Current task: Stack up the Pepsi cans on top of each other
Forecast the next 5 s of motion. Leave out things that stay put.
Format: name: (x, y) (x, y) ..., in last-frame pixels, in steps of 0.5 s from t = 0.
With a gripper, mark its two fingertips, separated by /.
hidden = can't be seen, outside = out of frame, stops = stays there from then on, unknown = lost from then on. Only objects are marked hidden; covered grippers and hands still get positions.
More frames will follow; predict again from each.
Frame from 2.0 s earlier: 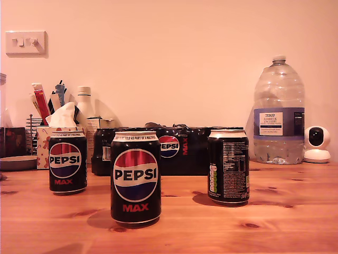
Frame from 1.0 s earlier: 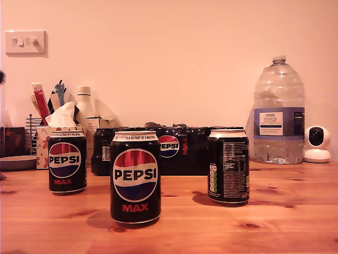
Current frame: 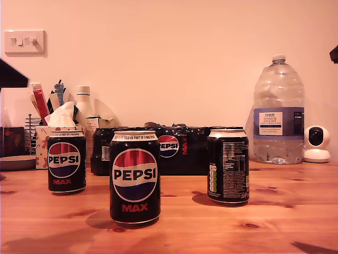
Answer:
black Pepsi Max can: (67, 162) (67, 162) (67, 162) (67, 162) (67, 162) (68, 162) (72, 161) (78, 159) stops
left gripper: (27, 83)/(25, 84) (47, 109)/(42, 110) (55, 141)/(42, 141) (66, 152)/(51, 150) (85, 156)/(67, 151) (80, 165)/(67, 158) (84, 165)/(72, 159) (90, 162)/(78, 156) stops
right gripper: (331, 55)/(334, 61) (327, 62)/(331, 69) (327, 62)/(331, 68) (327, 62)/(332, 68) (329, 63)/(334, 70) (331, 67)/(335, 74) (324, 83)/(330, 88) (298, 93)/(310, 95) (253, 110)/(281, 120) (231, 125)/(260, 129) (222, 147)/(243, 146)

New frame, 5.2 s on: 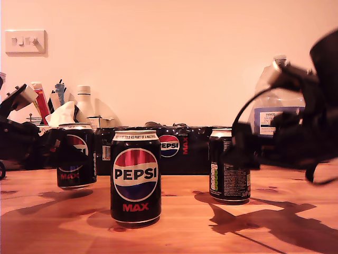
black Pepsi Max can: (230, 166) (227, 165) (226, 164) (222, 164) (213, 155) (208, 125) (188, 82) (170, 68) (154, 61) (152, 63) (140, 80)
right gripper: (221, 158)/(238, 154) (212, 165)/(231, 160) (208, 169)/(228, 163) (204, 169)/(224, 163) (196, 160)/(215, 155) (190, 131)/(209, 132) (169, 89)/(191, 96) (150, 76)/(173, 85) (133, 70)/(157, 81) (130, 69)/(155, 81) (119, 89)/(143, 99)

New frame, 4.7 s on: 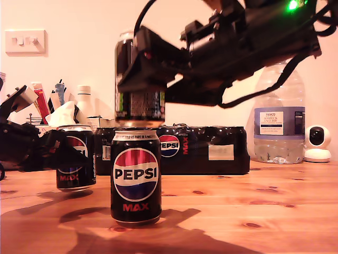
black Pepsi Max can: (140, 79) (140, 81) (138, 83) (135, 83) (135, 85) stops
right gripper: (119, 88)/(144, 97) (118, 90)/(143, 100) (117, 92)/(142, 101) (113, 91)/(138, 102) (113, 92)/(139, 103) (114, 93)/(139, 104) (113, 93)/(141, 104) (111, 91)/(148, 103) (110, 75)/(153, 89) (108, 60)/(157, 74) (99, 23)/(147, 40)

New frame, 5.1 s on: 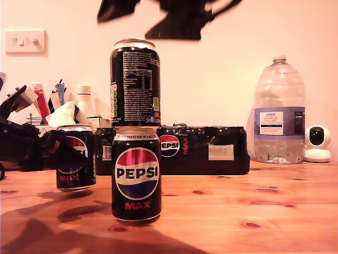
black Pepsi Max can: (76, 158) (77, 158) (73, 114) (75, 79) (82, 58) (97, 42) (119, 18) (124, 14) (122, 6) (128, 2) (131, 2)
left gripper: (88, 161)/(76, 156) (88, 161)/(77, 156) (86, 117)/(73, 120) (86, 82)/(74, 90) (95, 61)/(82, 71) (110, 43)/(95, 57) (130, 14)/(116, 33) (137, 10)/(122, 28) (133, 2)/(119, 12) (140, 0)/(125, 4) (142, 0)/(128, 6)
right gripper: (98, 20)/(146, 36) outside outside (281, 42)/(288, 41) outside outside outside (318, 41)/(322, 44) (313, 58)/(317, 62) (300, 55)/(305, 57) (283, 25)/(287, 30)

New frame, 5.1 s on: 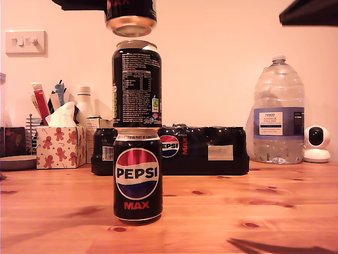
black Pepsi Max can: (132, 3) (134, 6) (139, 8) (138, 8) (135, 8) stops
left gripper: (143, 0)/(128, 6) (145, 0)/(130, 19) (148, 4)/(135, 24) (146, 3)/(134, 23) (143, 2)/(132, 22) (142, 0)/(128, 21) (144, 0)/(121, 22) outside outside outside outside
right gripper: (280, 18)/(283, 23) (277, 18)/(280, 24) (277, 19)/(280, 25) (277, 19)/(280, 25) (277, 19)/(280, 25) (277, 19)/(280, 25) (277, 19)/(280, 25) (277, 19)/(280, 25) (277, 19)/(280, 25) (296, 24)/(299, 30) (314, 28)/(318, 34)

